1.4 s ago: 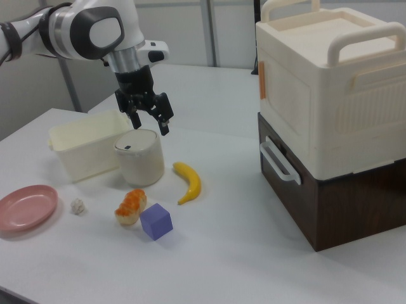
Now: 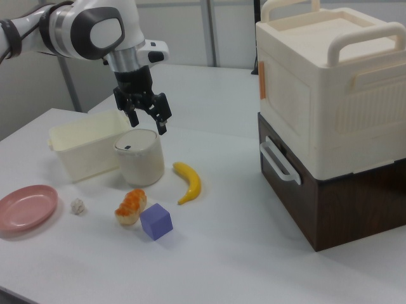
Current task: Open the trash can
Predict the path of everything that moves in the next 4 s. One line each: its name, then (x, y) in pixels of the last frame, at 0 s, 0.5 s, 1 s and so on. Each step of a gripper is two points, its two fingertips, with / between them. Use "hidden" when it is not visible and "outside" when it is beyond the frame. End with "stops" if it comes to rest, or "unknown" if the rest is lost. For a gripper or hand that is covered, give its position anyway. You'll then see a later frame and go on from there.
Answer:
white trash can lid: (136, 140) (136, 140) (136, 140) (136, 140) (136, 140) (136, 140) (137, 135) (139, 130) (140, 126)
gripper: (163, 133)/(138, 126) (163, 134)/(138, 127) (162, 134)/(137, 128) (157, 135)/(139, 131) (132, 118)/(131, 117) (127, 122)/(126, 122) (127, 144)/(127, 144) (130, 143)/(130, 143) (129, 131)/(125, 131)

